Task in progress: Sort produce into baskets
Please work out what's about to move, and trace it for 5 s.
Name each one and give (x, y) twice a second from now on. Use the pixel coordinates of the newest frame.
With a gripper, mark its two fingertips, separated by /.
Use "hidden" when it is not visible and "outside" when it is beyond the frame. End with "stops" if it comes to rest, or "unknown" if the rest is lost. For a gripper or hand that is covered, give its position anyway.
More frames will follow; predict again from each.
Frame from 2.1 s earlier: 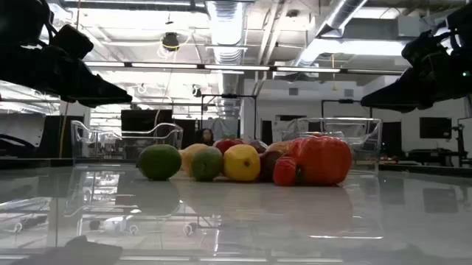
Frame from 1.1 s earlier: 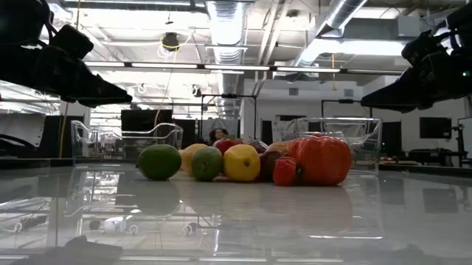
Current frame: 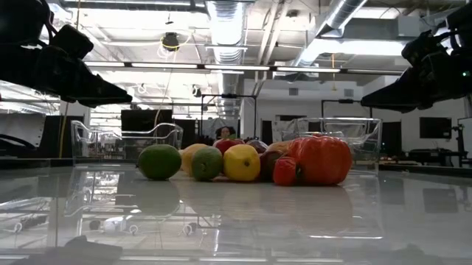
dark green lime: (159, 162) (159, 162) (159, 162) (159, 162) (159, 162) (159, 162) (159, 162) (161, 152) (163, 111) (162, 99) (150, 111)
robot's left gripper: (131, 100)/(126, 96) (134, 86)/(129, 87) (133, 90)/(127, 82) (137, 74)/(132, 63) (167, 64)/(161, 50) (174, 103)/(164, 85) (170, 149)/(168, 144) (166, 167)/(167, 169) (165, 102)/(171, 103) (160, 104)/(167, 106) (148, 114)/(156, 115)
robot's right gripper: (362, 104)/(361, 106) (362, 104)/(361, 106) (362, 103)/(360, 106) (359, 90)/(358, 95) (358, 56)/(355, 66) (344, 54)/(339, 73) (316, 46)/(313, 69) (285, 47)/(285, 62) (285, 76)/(284, 84) (285, 76)/(283, 89) (276, 67)/(273, 79)

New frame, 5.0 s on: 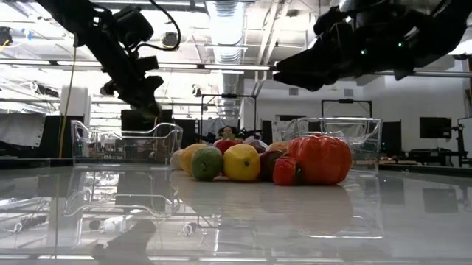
dark green lime: (150, 111) (159, 156) (167, 157) stops
golden yellow lemon: (197, 160) (197, 160) (197, 160) (193, 159) (180, 159) (167, 158) (152, 158) (135, 158) (136, 158) (137, 158) (139, 140)
robot's left gripper: (148, 114)/(156, 115) (162, 98)/(173, 96) (192, 118)/(195, 115) (204, 150)/(196, 157) (190, 149)/(183, 154) (181, 134)/(183, 141) (160, 150)/(164, 161) (144, 125)/(156, 128) (137, 134)/(151, 136) (133, 155)/(141, 160) (140, 135)/(145, 139)

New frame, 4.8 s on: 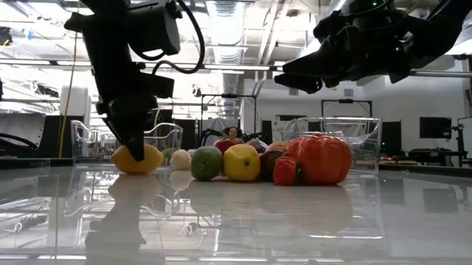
golden yellow lemon: (137, 158) (143, 111) (143, 129) (131, 154) (123, 155) stops
white garlic bulb: (181, 160) (181, 160) (181, 160) (181, 160) (181, 160) (181, 160) (182, 154) (200, 91) (260, 76) (297, 100) (326, 131)
robot's left gripper: (135, 154)/(140, 158) (144, 90)/(154, 93) (139, 97)/(154, 101) (185, 102)/(192, 104) (195, 136)/(187, 142) (187, 156)/(177, 165) (182, 157)/(177, 161) (195, 83)/(196, 83) (263, 79)/(267, 77) (302, 93)/(309, 90) (279, 62)/(286, 59)
robot's right gripper: (283, 68)/(274, 80) (283, 67)/(274, 79) (283, 67)/(274, 80) (282, 66)/(274, 79) (286, 77)/(279, 87) (290, 70)/(282, 80) (290, 68)/(282, 79) (289, 67)/(281, 78) (315, 41)/(309, 54) (323, 39)/(316, 53) (327, 39)/(319, 54)

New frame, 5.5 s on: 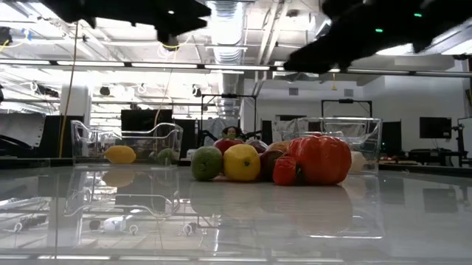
red apple: (229, 155) (230, 155) (230, 153) (226, 146) (176, 70) (155, 78) (132, 124) (127, 152) (147, 152) (159, 152) (159, 152)
robot's left gripper: (205, 23)/(210, 12) outside outside outside outside outside outside outside stops
robot's right gripper: (283, 59)/(277, 68) (227, 108)/(229, 109) (229, 161)/(231, 154) (215, 152)/(219, 147) (166, 67)/(176, 72) (146, 76)/(158, 80) (156, 96)/(169, 100) (204, 103)/(214, 105) (216, 143)/(227, 142) (222, 146)/(229, 150) (205, 133)/(209, 133)

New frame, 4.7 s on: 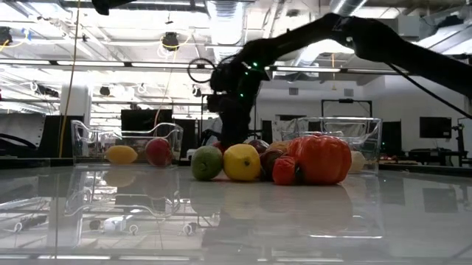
red bell pepper: (227, 155) (225, 155) (217, 155) (194, 153) (180, 154) (177, 155) (177, 155) (178, 153) (186, 144) (218, 111) (273, 92)
robot's left gripper: outside outside outside outside (148, 2)/outside (148, 2)/outside (148, 1)/outside (148, 1)/outside (148, 2)/outside (148, 7)/outside (148, 10)/outside
robot's right gripper: (220, 144)/(224, 150) (204, 130)/(211, 130) (211, 146)/(220, 146) (204, 147)/(206, 148) (191, 144)/(198, 141) (170, 135)/(181, 136) (168, 149)/(181, 147) (176, 150)/(183, 148) (184, 133)/(189, 132) (217, 96)/(219, 97) (272, 73)/(274, 76)

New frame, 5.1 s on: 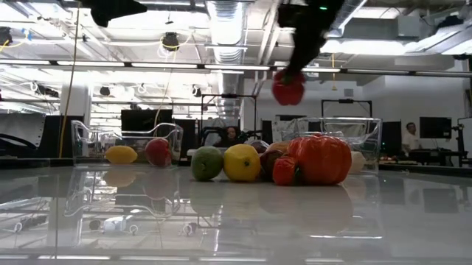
robot's right gripper: (289, 76)/(291, 78) (306, 84)/(313, 88) (275, 90)/(277, 95) (285, 151)/(285, 149) (286, 154)/(283, 151) (280, 148)/(277, 145) (283, 164)/(277, 158) (283, 147)/(274, 141) (297, 127)/(287, 122) (317, 160)/(302, 150) (321, 165)/(304, 155)

